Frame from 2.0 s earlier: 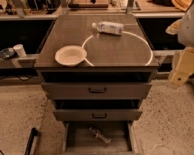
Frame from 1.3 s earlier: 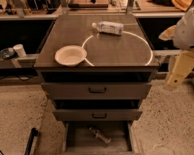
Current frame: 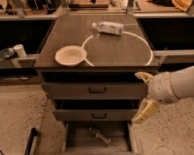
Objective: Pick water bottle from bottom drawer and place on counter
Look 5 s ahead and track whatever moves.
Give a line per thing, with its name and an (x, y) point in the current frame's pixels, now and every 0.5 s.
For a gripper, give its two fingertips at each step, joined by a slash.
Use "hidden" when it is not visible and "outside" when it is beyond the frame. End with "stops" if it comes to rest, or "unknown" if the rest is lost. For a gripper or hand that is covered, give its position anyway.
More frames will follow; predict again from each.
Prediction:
robot gripper: (135, 74)/(133, 122) (131, 77)/(130, 125) (124, 90)/(118, 134) (115, 110)/(108, 150) (113, 117)/(103, 154) (114, 118)/(103, 154) (116, 122)/(107, 154) (117, 123)/(109, 154) (114, 123)/(105, 154) (113, 125)/(103, 153) (112, 126)/(100, 153)

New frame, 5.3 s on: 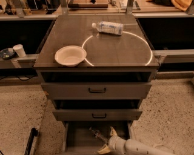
robot gripper: (111, 127)/(99, 152) (109, 128)/(99, 148) (108, 129)/(99, 144) (107, 130)/(99, 142) (108, 129)/(98, 145) (107, 129)/(98, 145) (106, 131)/(99, 144) (105, 133)/(100, 142) (105, 132)/(101, 141) (105, 131)/(102, 141) (103, 131)/(101, 142)

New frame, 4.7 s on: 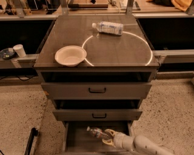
clear water bottle with red-striped label: (100, 134) (97, 137) (96, 138) (94, 138) (87, 145) (83, 150) (83, 144) (91, 132) (99, 130) (101, 127) (106, 117)
robot gripper: (105, 130)/(102, 140) (102, 132)/(100, 143) (101, 132)/(100, 143) (99, 132)/(99, 144) (92, 138)/(92, 150) (88, 142)/(88, 154) (89, 135)/(89, 152) (97, 124)/(97, 139) (105, 122)/(105, 138) (107, 119)/(107, 134) (111, 109)/(112, 124)

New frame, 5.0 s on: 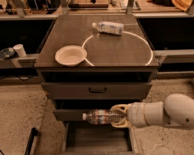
clear water bottle with red-striped label: (106, 117) (111, 94) (116, 71) (116, 68) (112, 63) (114, 55) (117, 51) stops
robot gripper: (111, 109)/(112, 124) (117, 85)/(119, 101) (123, 61)/(126, 77) (123, 58)/(126, 74) (119, 54)/(122, 68) (120, 47)/(120, 60) (123, 45)/(120, 57) (123, 45)/(118, 56) (124, 44)/(118, 57) (125, 43)/(118, 59) (125, 43)/(119, 61)

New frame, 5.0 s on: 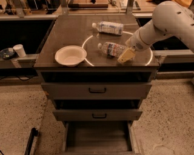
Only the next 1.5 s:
robot gripper: (125, 43)/(119, 61) (130, 37)/(118, 65) (133, 32)/(123, 63) (135, 28)/(128, 61)

